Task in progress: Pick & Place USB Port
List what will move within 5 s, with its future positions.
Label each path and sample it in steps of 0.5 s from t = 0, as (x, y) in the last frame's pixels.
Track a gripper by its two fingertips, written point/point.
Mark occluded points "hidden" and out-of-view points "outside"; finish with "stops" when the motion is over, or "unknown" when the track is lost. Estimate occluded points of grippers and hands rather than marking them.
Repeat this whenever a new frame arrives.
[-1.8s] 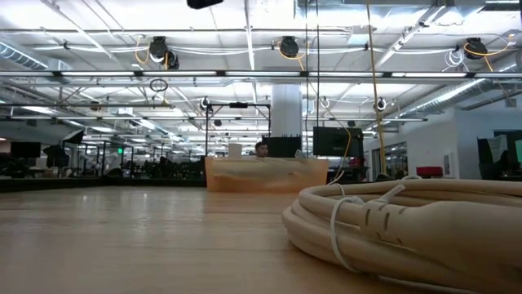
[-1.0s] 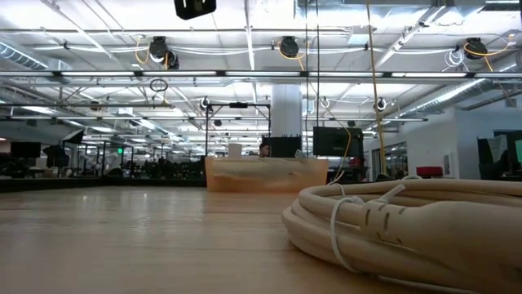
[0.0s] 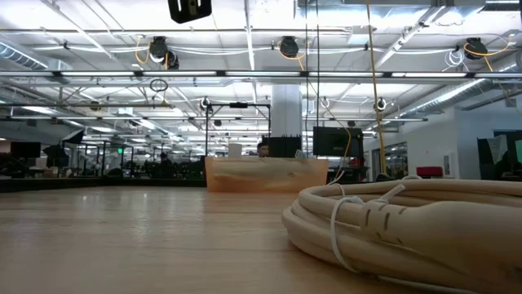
robot's right gripper: outside outside outside outside outside outside outside outside outside outside (479, 46)/(479, 46)

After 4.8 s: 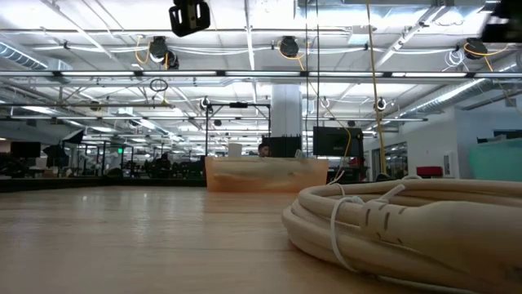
small grey-white cable: (408, 189) (408, 189) (408, 189) (408, 189) hidden hidden hidden (390, 126) (401, 60) hidden hidden
robot's right gripper: outside (406, 70)/(405, 72) (397, 99)/(390, 108) (421, 167)/(397, 172) (409, 186)/(388, 186) (421, 182)/(403, 186) (435, 210)/(417, 210) (357, 147)/(356, 148) (464, 34)/(461, 37) outside outside

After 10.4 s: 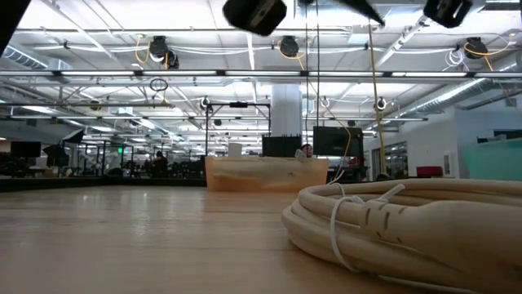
thick beige coiled cable: (412, 233) (412, 233) (412, 233) (405, 216) (389, 193) (342, 152) (289, 107) (274, 122) (268, 152) (259, 154) (250, 156)
robot's left gripper: (386, 0)/outside (260, 114)/(298, 98) (282, 174)/(329, 162) (277, 210)/(316, 207) (301, 202)/(307, 201) (283, 125)/(286, 124) (248, 96)/(251, 95) (237, 129)/(239, 128) (235, 158)/(238, 158) (224, 159)/(227, 159) (212, 159)/(214, 159)

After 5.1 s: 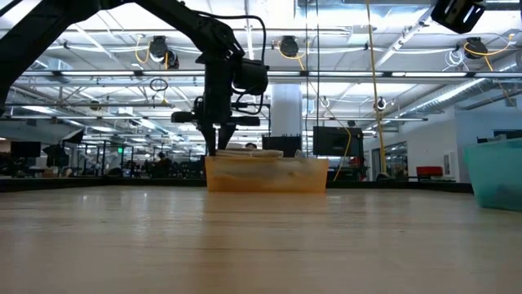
robot's left gripper: (211, 159)/(214, 159) (209, 159)/(219, 159) (206, 141)/(216, 141) (206, 139)/(212, 139) (206, 140)/(207, 140) (200, 148)/(200, 148) (211, 156)/(211, 156) (240, 145)/(240, 145) (267, 132)/(267, 132) (291, 138)/(291, 138) (281, 157)/(281, 157)

